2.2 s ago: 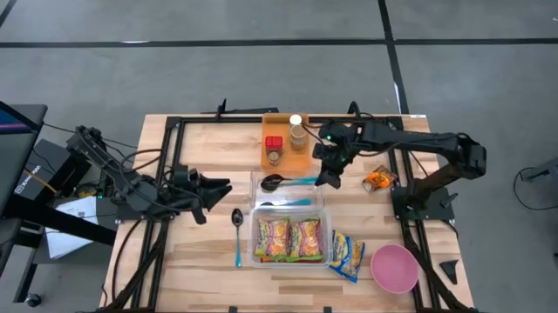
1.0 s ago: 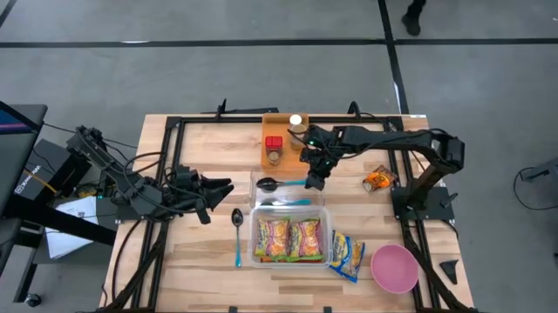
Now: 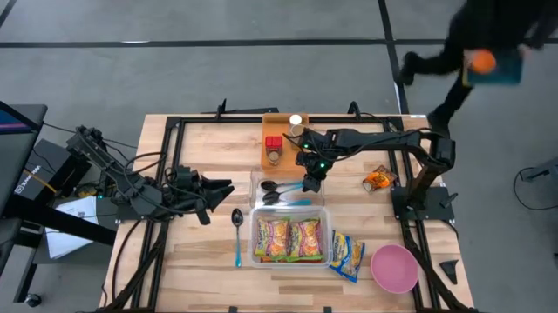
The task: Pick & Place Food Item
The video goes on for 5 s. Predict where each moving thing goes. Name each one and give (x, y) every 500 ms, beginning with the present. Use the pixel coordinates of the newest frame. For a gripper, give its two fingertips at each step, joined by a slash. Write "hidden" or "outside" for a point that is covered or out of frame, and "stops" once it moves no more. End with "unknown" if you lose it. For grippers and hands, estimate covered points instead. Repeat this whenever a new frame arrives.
black spoon with blue handle: (237, 237) (237, 237) (237, 237) (237, 237) (237, 237) (237, 237) (237, 237) (237, 237) (236, 235) (231, 232) (235, 215)
robot's left gripper: (232, 181)/(234, 187) (232, 181)/(234, 187) (232, 181)/(234, 187) (232, 181)/(234, 187) (239, 208)/(240, 214) (230, 244)/(235, 248) (230, 236)/(236, 236) (233, 231)/(237, 232) (233, 232)/(238, 232) (217, 225)/(220, 225) (218, 222)/(218, 222)
robot's right gripper: (303, 192)/(304, 191) (303, 191)/(304, 189) (307, 184)/(307, 182) (313, 181)/(313, 179) (313, 173)/(313, 171) (313, 181)/(313, 179) stops

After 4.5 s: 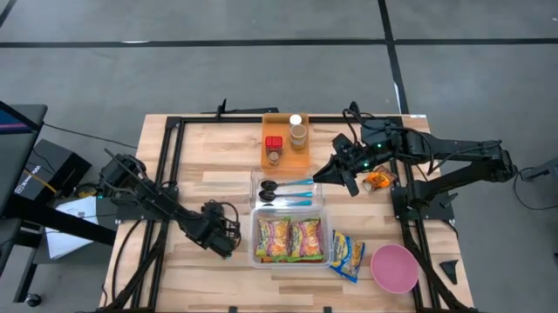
black spoon with blue handle: (231, 232) (235, 214) (240, 196) (245, 181) (257, 175) (263, 171) (263, 170) (264, 170) (264, 172) (267, 176) (275, 179)
robot's left gripper: (217, 225)/(219, 225) (219, 221)/(219, 221) (228, 186)/(228, 186) (248, 173)/(248, 173) (262, 165)/(262, 165) (264, 164)/(264, 164) (264, 163)/(264, 163) (264, 163)/(264, 163) (264, 164)/(264, 164) (268, 173)/(269, 174) (256, 184)/(257, 185)
robot's right gripper: (314, 181)/(313, 179) (314, 181)/(313, 179) (315, 183)/(314, 180) (297, 182)/(297, 180) (279, 193)/(279, 190) (277, 195)/(279, 186) (272, 199)/(274, 191) (265, 200)/(267, 193) (271, 198)/(271, 198) (275, 193)/(275, 193) (298, 182)/(299, 182)

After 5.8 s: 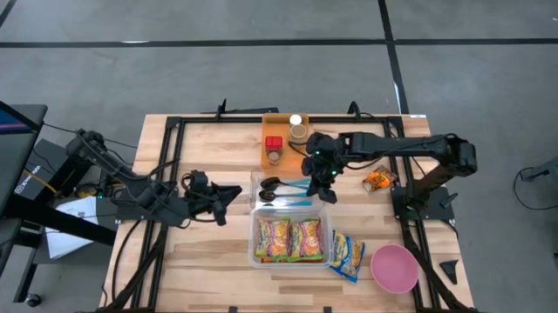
black spoon with blue handle: (288, 184) (286, 184) (286, 184) (285, 183) (284, 183) (285, 183) (286, 185) (284, 190) (282, 196) stops
robot's left gripper: (241, 187)/(242, 188) (226, 183)/(227, 185) (225, 185)/(226, 187) (225, 185)/(226, 186) (225, 185)/(226, 186) (225, 185)/(226, 186) (225, 185)/(226, 186) (225, 185)/(226, 186) (227, 187)/(228, 189) stops
robot's right gripper: (308, 196)/(308, 196) (305, 195)/(305, 195) (307, 192)/(307, 192) (304, 189)/(304, 189) (305, 188)/(305, 188) (306, 187)/(306, 187) (306, 190)/(306, 190) (303, 192)/(304, 189) (303, 178)/(304, 174) (329, 170)/(331, 166) (360, 176)/(362, 172)

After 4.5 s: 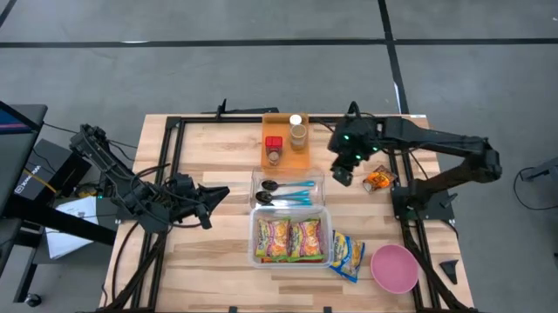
small orange and brown packet: (379, 179) (379, 179) (379, 179) hidden hidden hidden hidden hidden hidden hidden (346, 181)
robot's left gripper: (229, 188)/(230, 189) (229, 190)/(230, 191) (234, 196)/(235, 198) (233, 189)/(234, 191) (233, 189)/(234, 190) (233, 189)/(234, 190) (233, 189)/(234, 190) (233, 189)/(234, 190) (234, 191)/(235, 192) (234, 191)/(235, 192) (247, 183)/(248, 185)
robot's right gripper: (329, 170)/(331, 166) (360, 176)/(362, 172) (372, 184)/(375, 181) (371, 188)/(374, 186) (369, 184)/(372, 182) (364, 185)/(367, 182) (357, 179)/(368, 174) (362, 184)/(372, 180) (364, 186)/(367, 185) (360, 186)/(363, 185) (350, 190)/(350, 188)

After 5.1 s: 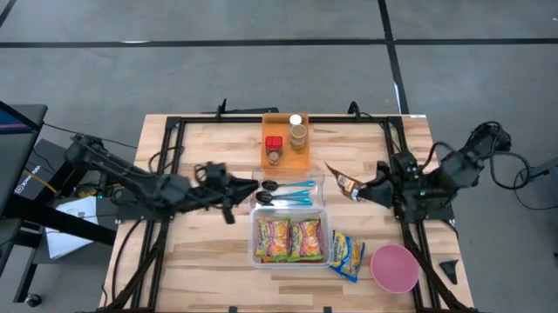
small orange and brown packet: (346, 183) (316, 206) (308, 209) (306, 209) (304, 209) (303, 217) (302, 241) (302, 223) (298, 189) (294, 155) hidden
robot's left gripper: (257, 182)/(257, 184) (302, 184)/(300, 194) (301, 203)/(295, 215) (295, 213)/(286, 225) (294, 212)/(288, 222) (292, 219)/(292, 219) (287, 252)/(286, 252) (287, 223)/(287, 223) (305, 170)/(305, 170) (304, 151)/(304, 151) (280, 159)/(280, 159)
robot's right gripper: (354, 191)/(353, 190) (328, 212)/(327, 211) (327, 215)/(325, 214) (326, 216)/(324, 214) (319, 215)/(317, 213) (321, 216)/(317, 213) (327, 216)/(318, 210) (347, 203)/(334, 196) stops

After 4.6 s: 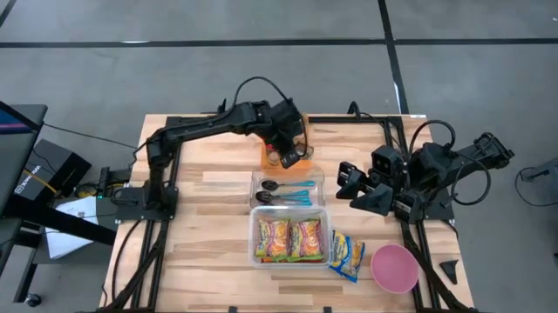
small orange and brown packet: (293, 148) hidden hidden hidden hidden hidden (272, 159) stops
robot's left gripper: (296, 153)/(296, 153) (279, 160)/(279, 161) (275, 164)/(275, 164) (273, 161)/(273, 161) (270, 160)/(270, 160) (264, 167)/(264, 168) (273, 153)/(275, 159) (283, 135)/(284, 142) (279, 145)/(280, 152) (279, 155)/(278, 164) (282, 153)/(282, 162)
robot's right gripper: (350, 204)/(338, 196) (350, 205)/(337, 197) (348, 209)/(336, 201) (347, 209)/(335, 202) (346, 210)/(335, 202) (346, 210)/(335, 202) (347, 211)/(335, 203) (343, 214)/(332, 206) (332, 240)/(327, 233) (366, 258)/(366, 251) (356, 261)/(356, 252)

